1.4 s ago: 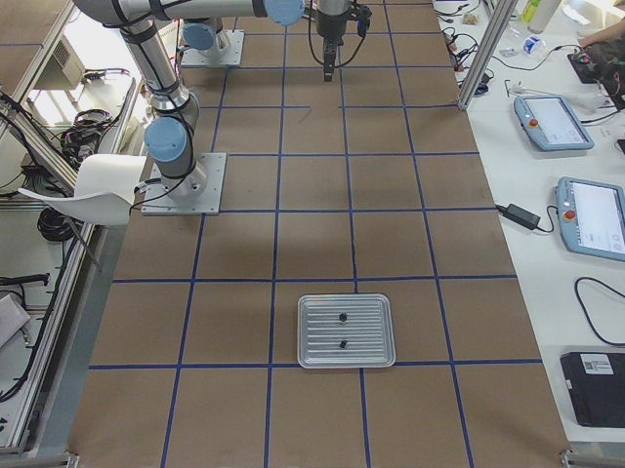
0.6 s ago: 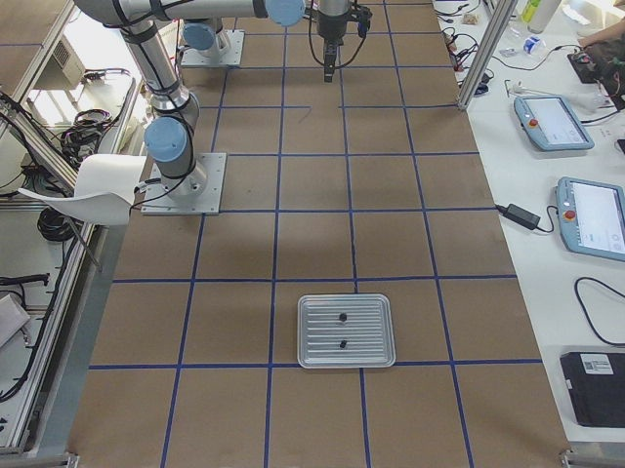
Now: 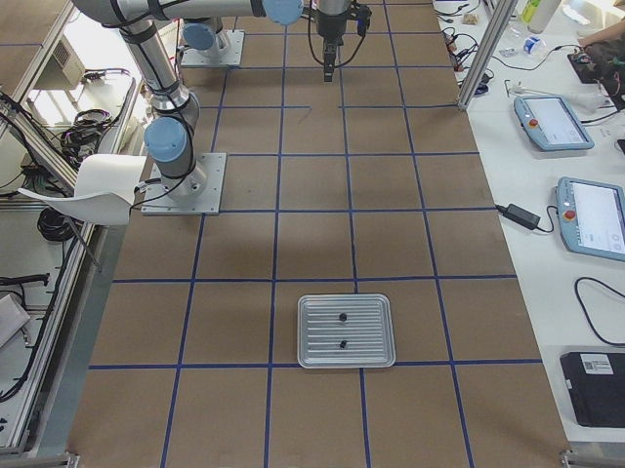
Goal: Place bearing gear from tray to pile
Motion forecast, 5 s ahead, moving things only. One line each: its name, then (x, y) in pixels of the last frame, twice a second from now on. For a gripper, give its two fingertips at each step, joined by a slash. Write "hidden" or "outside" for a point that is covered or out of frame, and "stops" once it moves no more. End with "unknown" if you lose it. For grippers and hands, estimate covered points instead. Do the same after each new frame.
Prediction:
robot's right gripper: (329, 61)/(328, 81) (329, 62)/(328, 82) (335, 74)/(332, 95) (341, 106)/(340, 129) (339, 162)/(345, 188) (344, 227)/(356, 255) (343, 260)/(357, 289) (340, 281)/(355, 308) (340, 293)/(354, 319) (338, 299)/(352, 324) (338, 302)/(351, 326)

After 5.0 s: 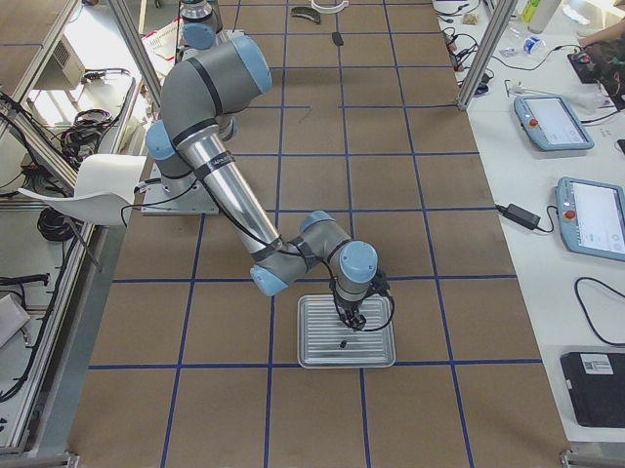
small black bearing gear: (343, 317) (343, 317) (343, 318) (344, 318) (347, 262) (351, 205) (352, 152) (345, 121) (335, 102) (321, 95) (316, 93)
robot's right gripper: (338, 302)/(351, 326) (338, 305)/(349, 326) (339, 311)/(345, 322) (339, 314)/(342, 322) (346, 280)/(349, 287) (358, 204)/(359, 211) (351, 147)/(352, 153) (347, 110)/(346, 115) (333, 94)/(332, 99) (318, 89)/(317, 94) (320, 84)/(318, 95)

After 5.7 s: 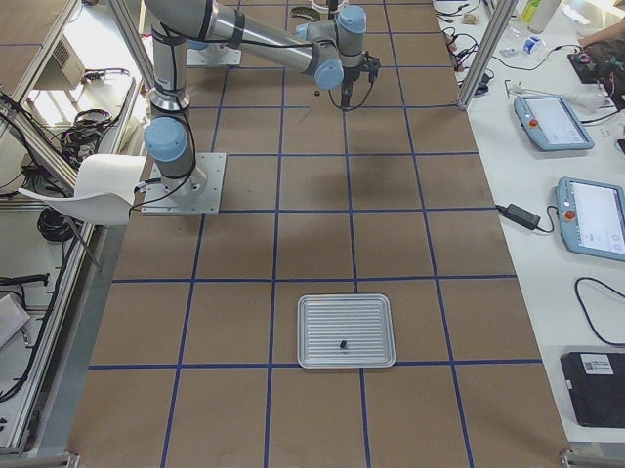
small black bearing gear: (316, 93) hidden hidden hidden (319, 89) (324, 77) (328, 64) (328, 51) (324, 39) (322, 33) (322, 33)
robot's left gripper: (329, 13)/(331, 25) (316, 62)/(318, 75) (313, 76)/(315, 90) (315, 83)/(318, 96) (317, 87)/(318, 96) (319, 90)/(319, 93) (328, 64)/(328, 67) (329, 38)/(330, 41) (324, 31)/(324, 34) (322, 31)/(322, 35) (327, 17)/(327, 28)
robot's right gripper: (348, 93)/(345, 111) (351, 124)/(351, 144) (346, 173)/(352, 198) (330, 224)/(341, 251) (335, 274)/(351, 302) (341, 306)/(360, 334) (336, 322)/(356, 349) (334, 328)/(351, 351) (338, 337)/(344, 345) (340, 333)/(343, 337) (350, 268)/(352, 272)

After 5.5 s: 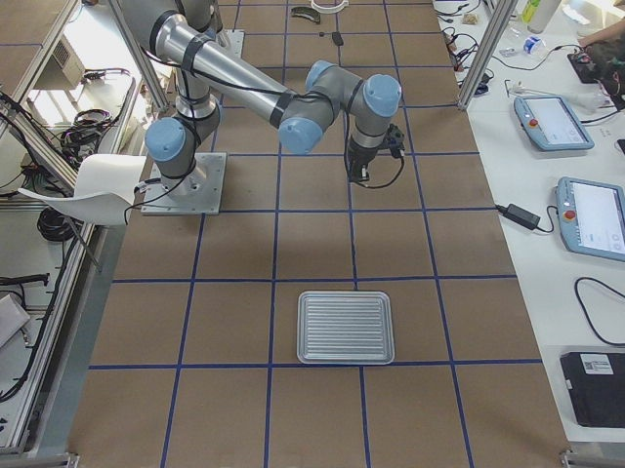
small black bearing gear: (353, 179) (345, 152) (338, 124) (330, 97) (323, 94) (315, 93) stops
robot's left gripper: outside/(337, 3) outside outside outside outside outside outside/(333, 1) (326, 13)/(325, 26) (323, 57)/(325, 70) (313, 77)/(315, 91) (310, 82)/(312, 96)
robot's right gripper: (353, 182)/(354, 186) (343, 148)/(343, 151) (339, 116)/(339, 119) (330, 94)/(329, 97) (316, 86)/(315, 88) (313, 83)/(313, 86) (323, 75)/(323, 90) (341, 82)/(341, 100) (337, 86)/(336, 105) (329, 83)/(327, 102) (328, 77)/(326, 97)

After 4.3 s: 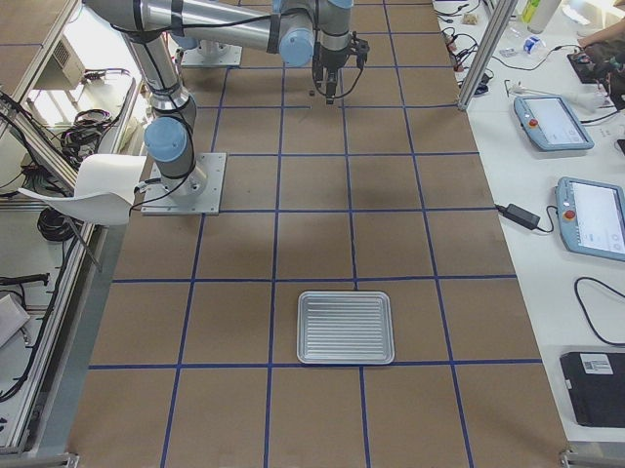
robot's left gripper: (318, 72)/(320, 85) (311, 80)/(312, 94) (311, 84)/(312, 97) (312, 91)/(313, 95) (322, 82)/(323, 86) (331, 54)/(332, 58) (324, 29)/(324, 32) (317, 8)/(316, 10) (314, 15)/(314, 17) (314, 27)/(314, 29) (316, 25)/(314, 31)
robot's right gripper: (332, 84)/(331, 103) (328, 80)/(326, 100) (328, 78)/(326, 97) (327, 80)/(325, 98) (325, 78)/(323, 97) stops

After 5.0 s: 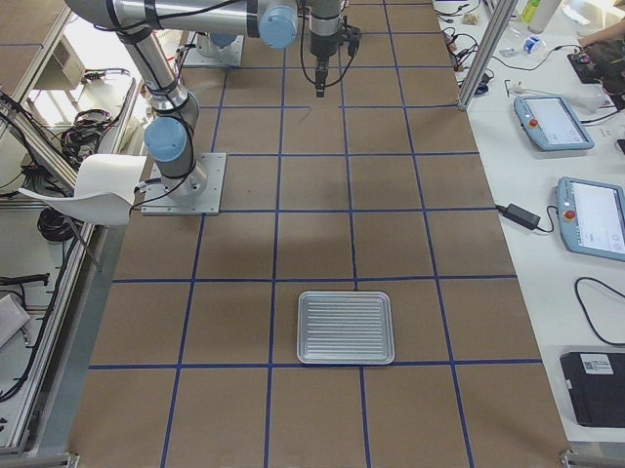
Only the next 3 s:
robot's left gripper: (315, 26)/(314, 31) (322, 8)/(319, 17) outside outside outside stops

